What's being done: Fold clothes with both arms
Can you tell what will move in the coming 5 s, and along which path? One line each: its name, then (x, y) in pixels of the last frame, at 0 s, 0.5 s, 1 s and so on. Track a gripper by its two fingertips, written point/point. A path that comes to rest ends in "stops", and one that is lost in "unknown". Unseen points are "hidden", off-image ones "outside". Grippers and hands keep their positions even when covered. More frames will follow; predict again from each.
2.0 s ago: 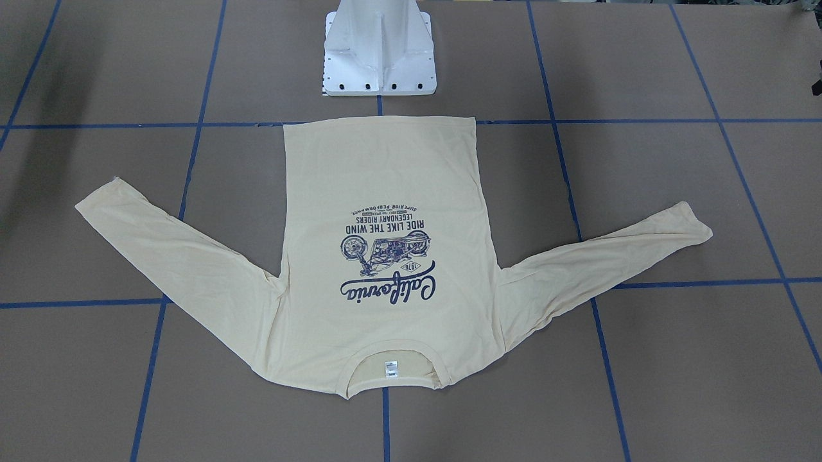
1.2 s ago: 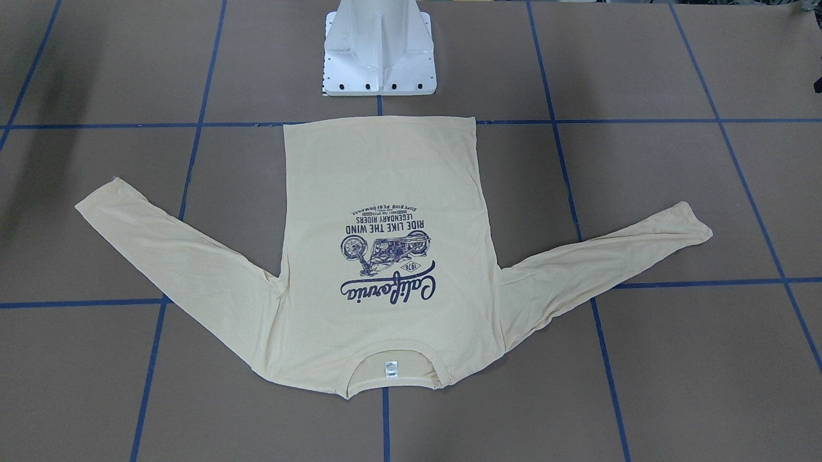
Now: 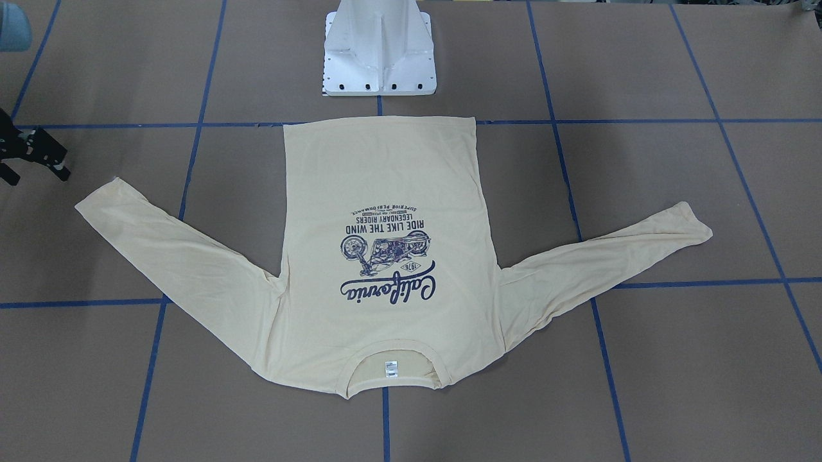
cream long-sleeved printed shirt: (381, 262) (381, 262) (381, 262) (381, 262) (381, 262) (381, 262) (386, 263) (394, 266) (401, 267) (408, 267) (414, 267)
robot's right gripper: (64, 178)/(17, 182) (88, 197)/(46, 201) (92, 203)/(59, 205) (96, 206)/(67, 208) (97, 211)/(71, 212) (92, 210)/(90, 210) (122, 208)/(121, 208) (227, 232)/(226, 232) (362, 227)/(361, 227) (492, 251)/(490, 250) (561, 253)/(531, 245)

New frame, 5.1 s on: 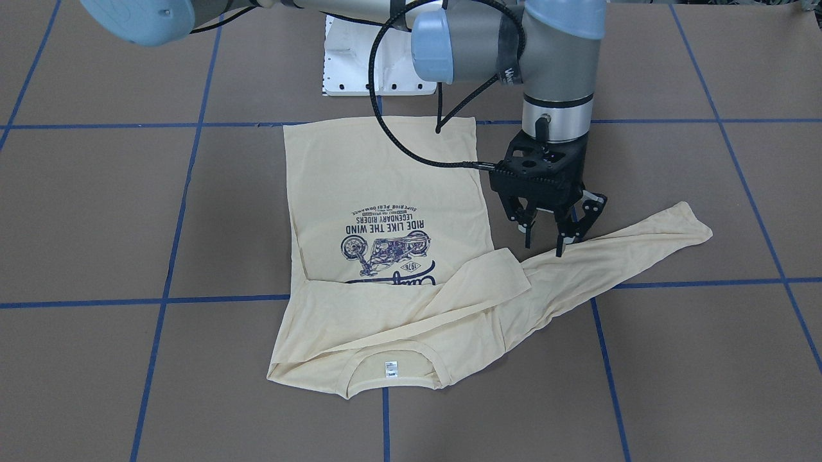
robot's left gripper: outside outside outside/(792, 137) (791, 186)/(744, 160) (744, 209)/(703, 187) (714, 212)/(676, 192) (698, 213)/(679, 203) (694, 214)/(682, 208) (680, 209)/(679, 208) (638, 218)/(637, 218) (506, 213)/(506, 213)
robot's right gripper: (574, 251)/(535, 241) (529, 250)/(470, 231) (378, 227)/(322, 214) (231, 203)/(171, 200) (150, 184)/(90, 187) stops

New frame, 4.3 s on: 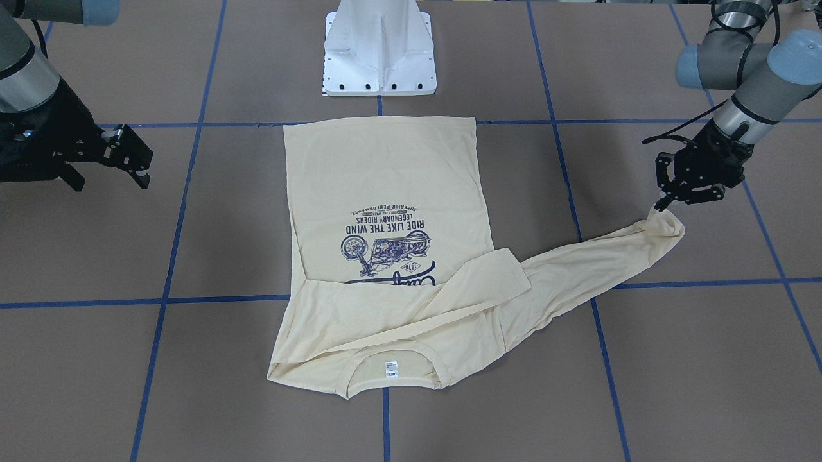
cream long-sleeved printed shirt: (415, 267) (408, 266) (401, 266) (390, 267) stops
robot's left gripper: (660, 209)/(660, 209) (561, 223)/(561, 223) (403, 211)/(402, 211) (302, 219)/(302, 219) (291, 220)/(270, 217) (314, 211)/(264, 202) (401, 167)/(356, 155) (461, 135)/(421, 121) (475, 124)/(439, 117) (483, 122)/(449, 120) (476, 117)/(450, 115)
robot's right gripper: (146, 184)/(86, 187) (147, 185)/(87, 187) (148, 184)/(87, 187) (150, 183)/(89, 187) (153, 183)/(92, 187) (198, 178)/(142, 180) (276, 161)/(228, 160) (300, 129)/(256, 125) (292, 114)/(250, 110) stops

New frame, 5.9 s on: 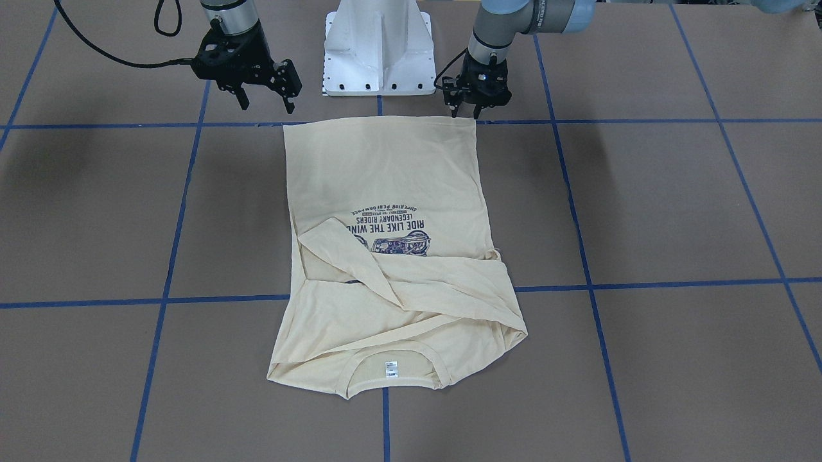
robot's right gripper: (290, 113)/(248, 109) (290, 113)/(248, 109) (290, 112)/(248, 109) (290, 112)/(249, 109) (291, 112)/(249, 109) (291, 112)/(249, 108) (291, 112)/(249, 108) (291, 112)/(250, 108) (296, 109)/(255, 107) (297, 118)/(266, 115) (292, 131)/(274, 129)

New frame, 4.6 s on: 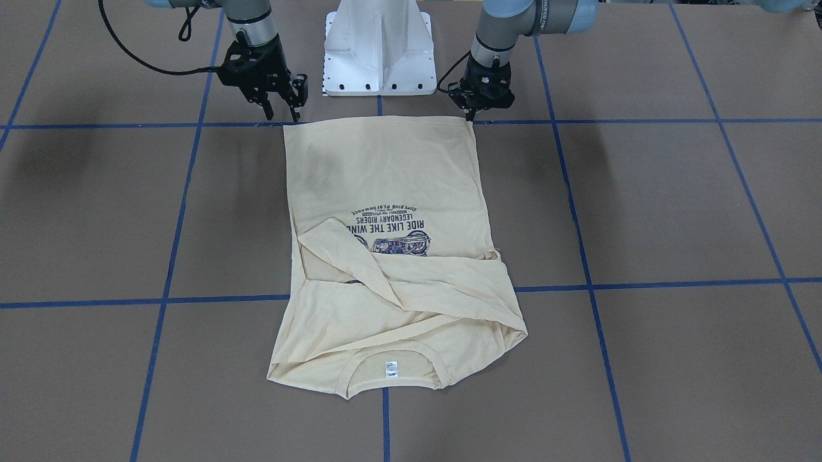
cream long-sleeved printed shirt: (388, 267) (388, 267) (388, 267) (388, 267) (388, 267) (387, 259) (382, 200) (378, 162) (381, 188) (383, 207) (383, 213)
robot's left gripper: (470, 121)/(470, 121) (468, 120)/(468, 120) (467, 119)/(467, 119) (466, 119)/(466, 119) (466, 118)/(465, 118) (463, 113)/(462, 113) (452, 47)/(452, 47) (462, 11)/(461, 11) (476, 115)/(475, 115) (503, 151)/(502, 151) (506, 206)/(505, 206)
robot's right gripper: (297, 121)/(270, 119) (291, 131)/(274, 130) (292, 131)/(277, 130) (293, 129)/(280, 128) (291, 128)/(287, 128) (291, 120)/(291, 120) (287, 47)/(287, 47) (275, 22)/(275, 22) (288, 121)/(288, 121) (275, 182)/(275, 182) (279, 235)/(279, 235)

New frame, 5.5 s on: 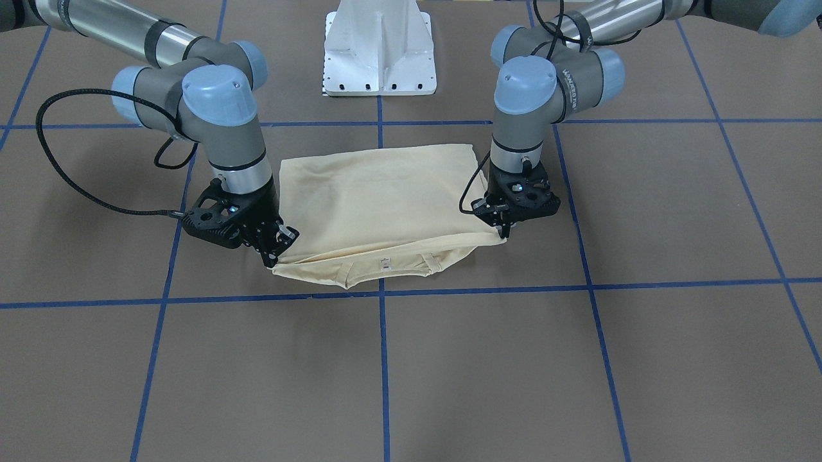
cream long-sleeved printed shirt: (383, 218) (384, 217) (384, 217) (384, 217) (384, 217) (384, 217) (384, 217) (384, 217) (400, 232) (422, 255) (444, 277)
robot's left gripper: (504, 241)/(503, 241) (511, 224)/(480, 223) (503, 174)/(463, 165) (481, 151)/(448, 144) (475, 152)/(452, 146) (474, 151)/(452, 146) (467, 147)/(452, 144) (462, 147)/(462, 146) (487, 169)/(487, 169) (545, 254)/(545, 254) (552, 350)/(552, 350)
robot's right gripper: (270, 268)/(270, 268) (285, 270)/(258, 263) (294, 261)/(250, 251) (294, 261)/(249, 251) (294, 261)/(249, 251) (295, 260)/(250, 250) stops

